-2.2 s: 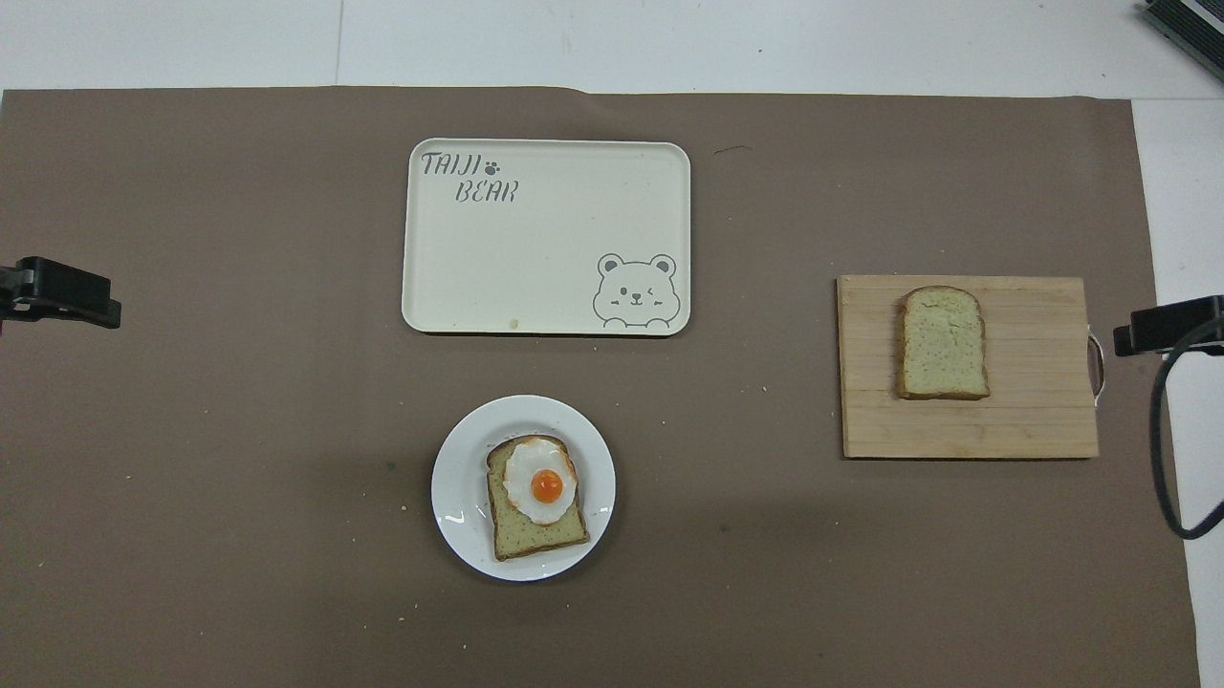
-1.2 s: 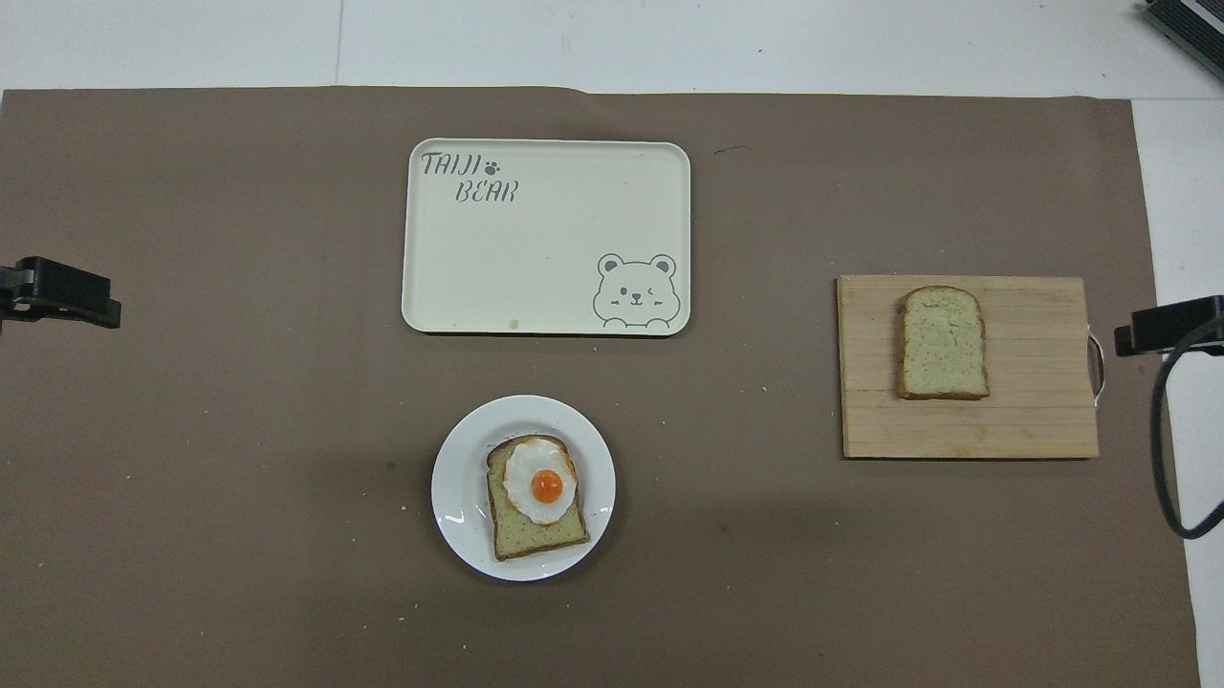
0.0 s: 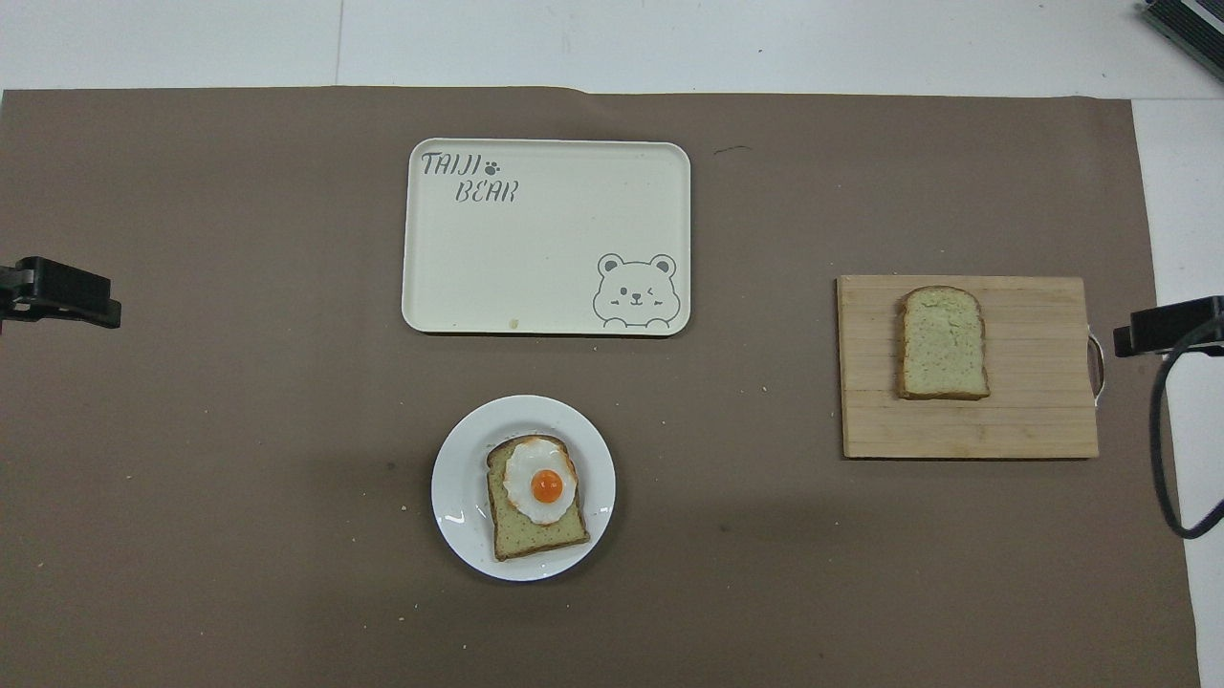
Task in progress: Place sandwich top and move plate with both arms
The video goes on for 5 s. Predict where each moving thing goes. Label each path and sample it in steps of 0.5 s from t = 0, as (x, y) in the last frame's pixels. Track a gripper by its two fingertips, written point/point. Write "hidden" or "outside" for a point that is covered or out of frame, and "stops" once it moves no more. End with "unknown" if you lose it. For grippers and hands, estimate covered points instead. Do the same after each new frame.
robot's right gripper: outside/(1125, 342) outside/(1126, 342) outside/(1126, 342) outside/(1126, 342) outside/(1129, 342) (1190, 330)/(1085, 328) (1141, 318)/(1049, 322) (1087, 312)/(1009, 309) (1048, 321)/(979, 315) (1025, 348)/(961, 344) (1006, 358)/(960, 354)

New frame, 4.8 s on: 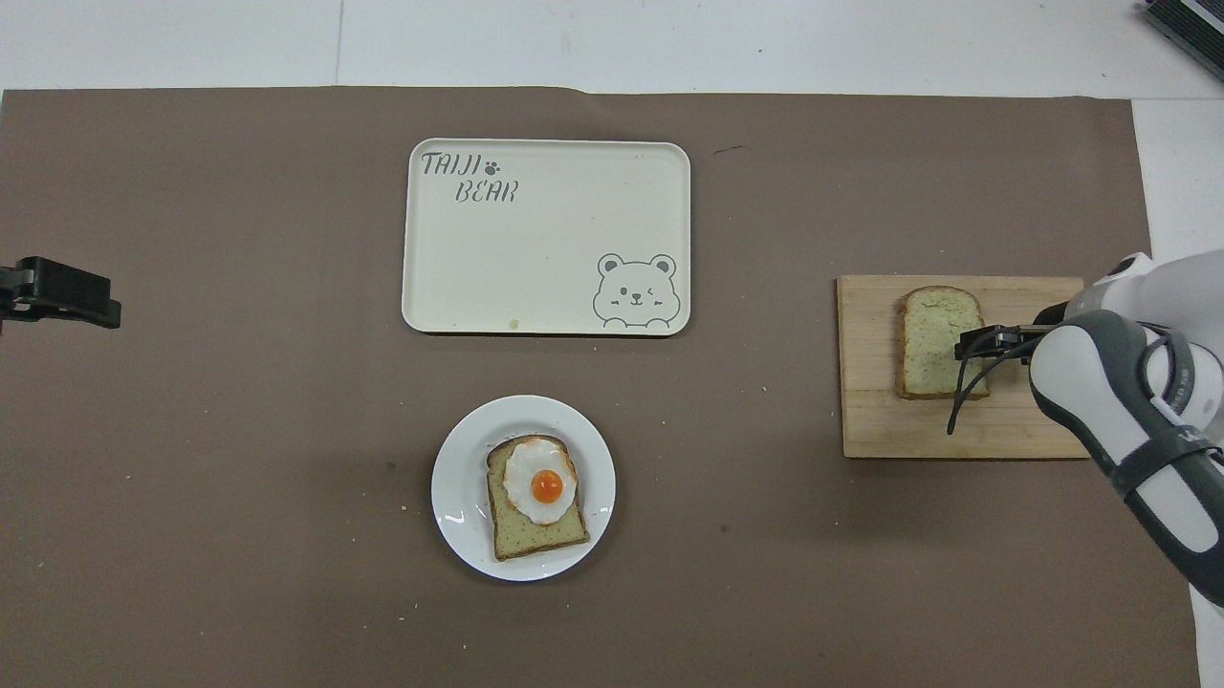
plain bread slice: (943, 344) (943, 344) (945, 343) (950, 334) (960, 318) (965, 328) (906, 361) (781, 391) (719, 406) (618, 437) (566, 447)
robot's right gripper: (1021, 358)/(959, 353) (983, 355)/(965, 354) (978, 354)/(975, 354) (985, 343)/(981, 343) (1007, 324)/(1003, 324) (1008, 337)/(1004, 337) (946, 364)/(942, 364) (833, 389)/(829, 389) (736, 415)/(732, 415) (660, 436)/(655, 437) (601, 451)/(596, 452)

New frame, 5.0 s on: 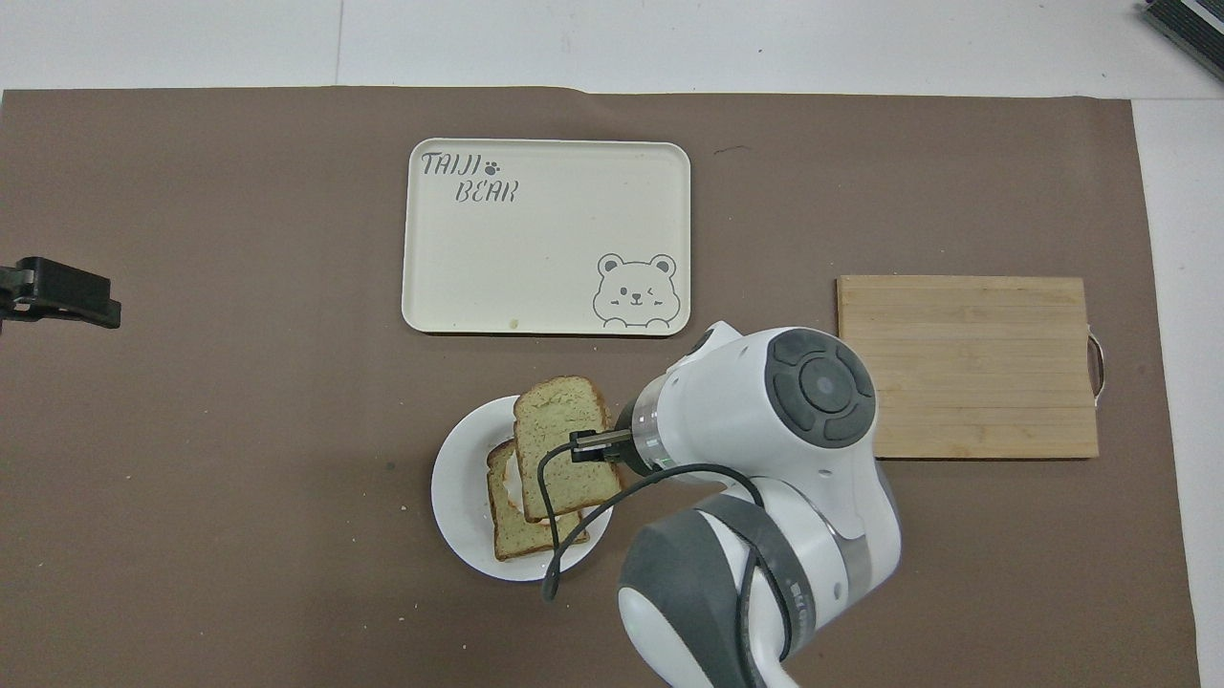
plain bread slice: (566, 447) (533, 457) (526, 461) stops
robot's left gripper: (106, 315)/outside (106, 315)/outside (106, 315)/outside (106, 315)/outside (106, 315)/outside (106, 315)/outside (111, 324)/outside (222, 344)/(139, 352) (315, 400)/(259, 399) (378, 449)/(333, 446) (440, 475)/(404, 471)
robot's right gripper: (601, 451)/(597, 452) (567, 459)/(563, 460) (564, 462)/(560, 462) (562, 469)/(558, 469) (575, 465)/(544, 466) (647, 399)/(576, 396) (722, 351)/(649, 344) (773, 370)/(694, 363) (903, 358)/(818, 351) (1032, 366)/(942, 354) (1129, 347)/(1033, 332)

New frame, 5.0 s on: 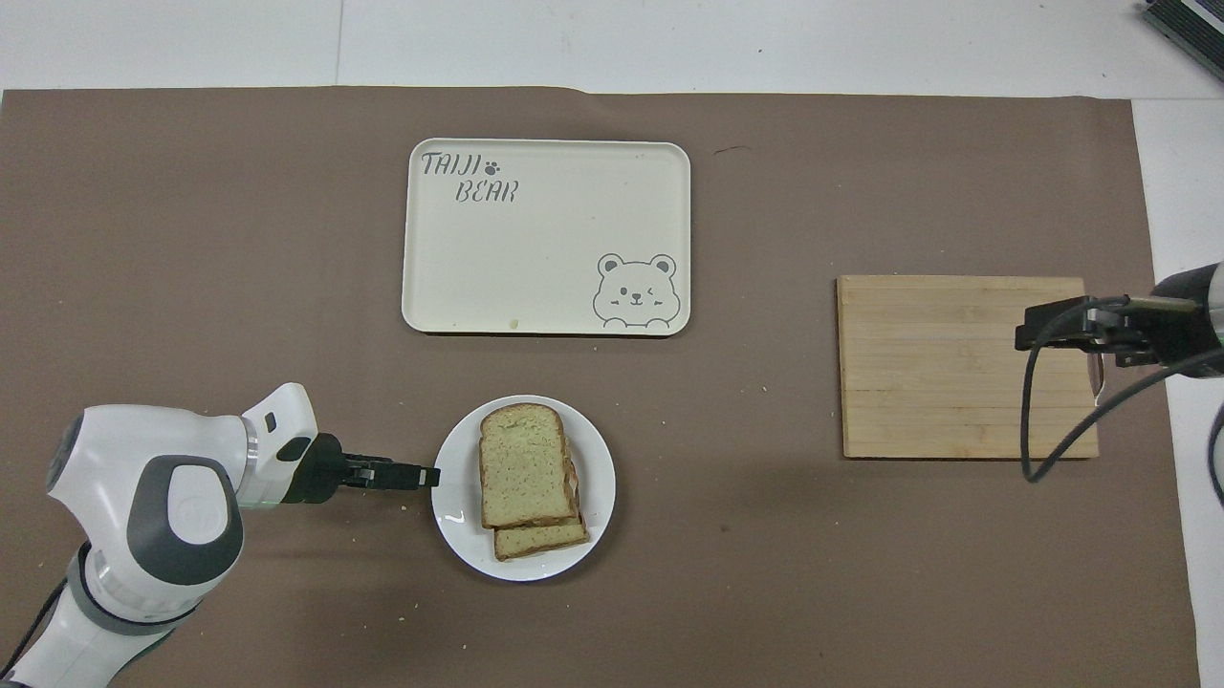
plain bread slice: (526, 466) (526, 466) (541, 470) (537, 453) (518, 392) (516, 270) (528, 208) (540, 204) stops
round white plate: (524, 487) (524, 487) (539, 489) (531, 472) (510, 415) (512, 293) (526, 231) (539, 224) stops
bread slice with fried egg: (535, 497) (536, 497) (549, 499) (543, 482) (523, 424) (525, 305) (541, 241) (553, 235) stops
robot's left gripper: (440, 475)/(404, 470) (460, 494)/(438, 492) (470, 494)/(465, 494) (447, 460)/(445, 460) (430, 374)/(428, 375) (437, 282)/(435, 284) (447, 241)/(446, 243) (479, 237)/(475, 241) (433, 217)/(399, 242) (355, 223)/(299, 245) (252, 243)/(170, 253)
robot's right gripper: (1128, 348)/(1032, 332) outside/(1120, 323) outside/(1126, 333) outside/(1128, 348) stops

